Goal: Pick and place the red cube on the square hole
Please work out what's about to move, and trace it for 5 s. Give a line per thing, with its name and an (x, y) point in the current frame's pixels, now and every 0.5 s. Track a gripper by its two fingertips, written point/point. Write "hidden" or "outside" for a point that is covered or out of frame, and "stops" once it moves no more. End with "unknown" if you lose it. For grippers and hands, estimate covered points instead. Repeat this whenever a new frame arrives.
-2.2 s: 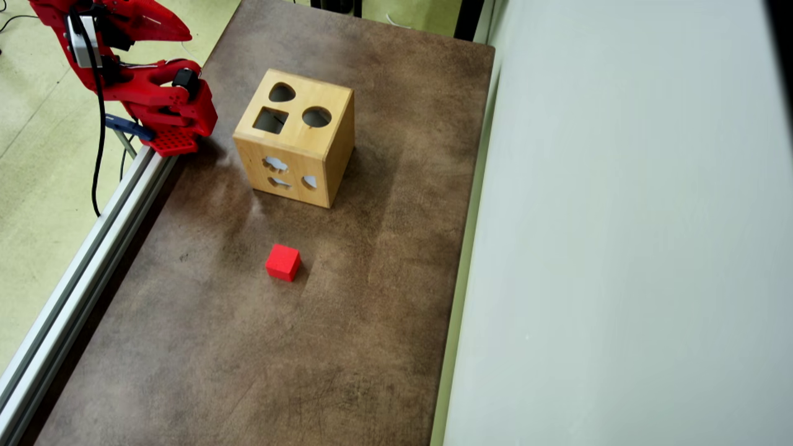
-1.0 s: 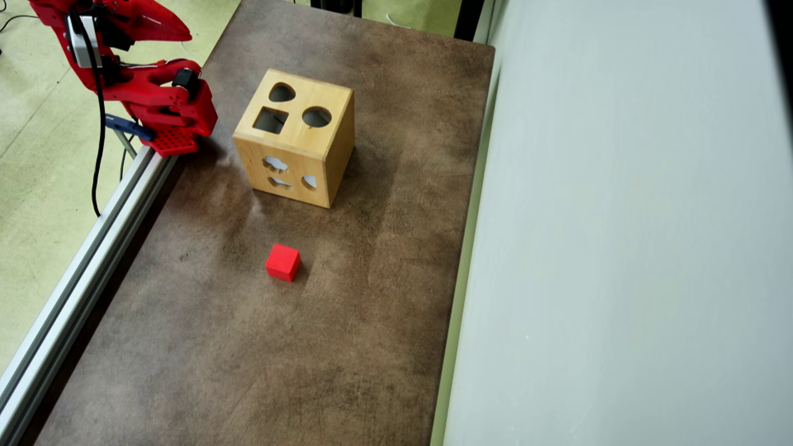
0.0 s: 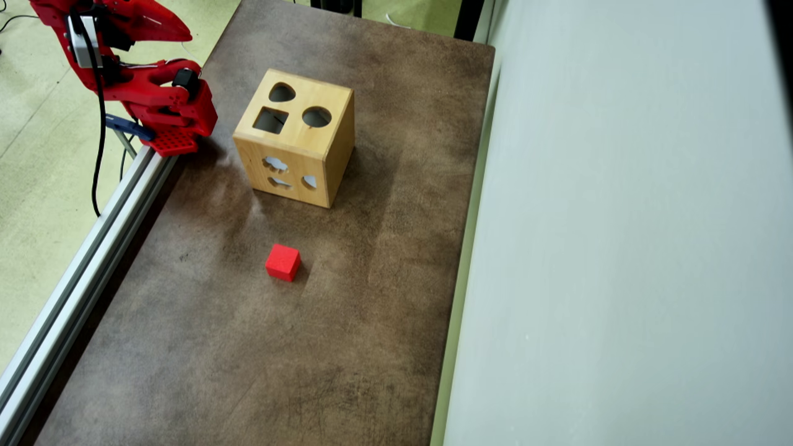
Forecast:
gripper: (197, 40)/(197, 39) (205, 65)/(205, 65) (206, 113)/(206, 114) (209, 119)/(209, 119) (209, 119)/(209, 119) (209, 120)/(210, 121) (214, 128)/(227, 142) (214, 130)/(231, 144) (217, 136)/(236, 152) (229, 169)/(264, 187) (241, 193)/(280, 205)

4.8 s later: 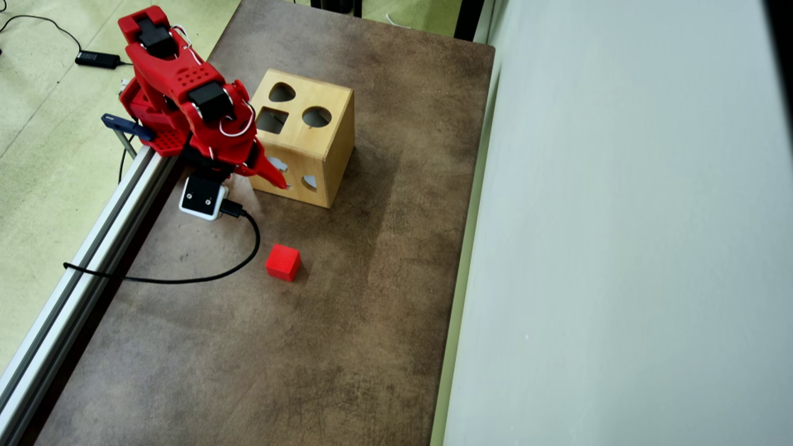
red cube: (284, 263) (284, 263) (284, 263) (284, 263) (286, 262) (289, 262) (287, 264) (284, 263) (280, 263) (274, 265) (263, 262)
gripper: (231, 177)/(269, 190) (243, 215)/(282, 225) (249, 238)/(287, 248) (256, 252)/(292, 262) (277, 251)/(314, 257) (276, 251)/(313, 257) (267, 256)/(303, 264) (267, 255)/(302, 263) (266, 256)/(283, 259) (266, 256)/(283, 259) (256, 264)/(273, 269)

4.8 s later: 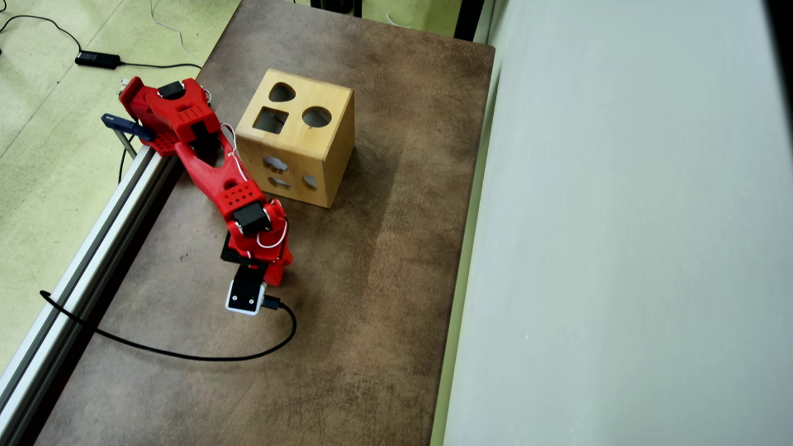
red cube: (269, 269) (255, 253) (227, 214) (264, 154) (269, 118) (269, 121) (268, 114) stops
gripper: (260, 260)/(277, 265) (247, 248)/(266, 252) (231, 216)/(248, 221) (270, 162)/(286, 161) (268, 120)/(285, 121) (264, 120)/(281, 124) (262, 106)/(278, 111) stops

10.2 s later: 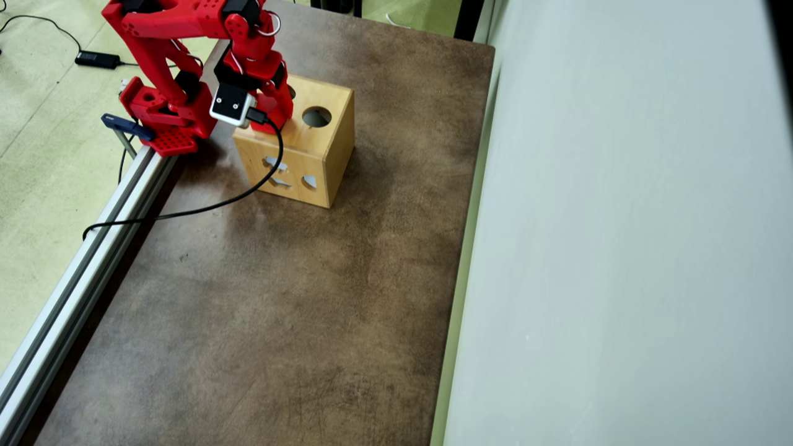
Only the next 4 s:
gripper: (258, 109)/(275, 116) (260, 106)/(277, 112) (260, 106)/(277, 112) (260, 106)/(277, 112) (258, 111)/(274, 118) (257, 112)/(283, 124) (256, 106)/(282, 114) (262, 94)/(289, 98) (275, 109)/(302, 115)

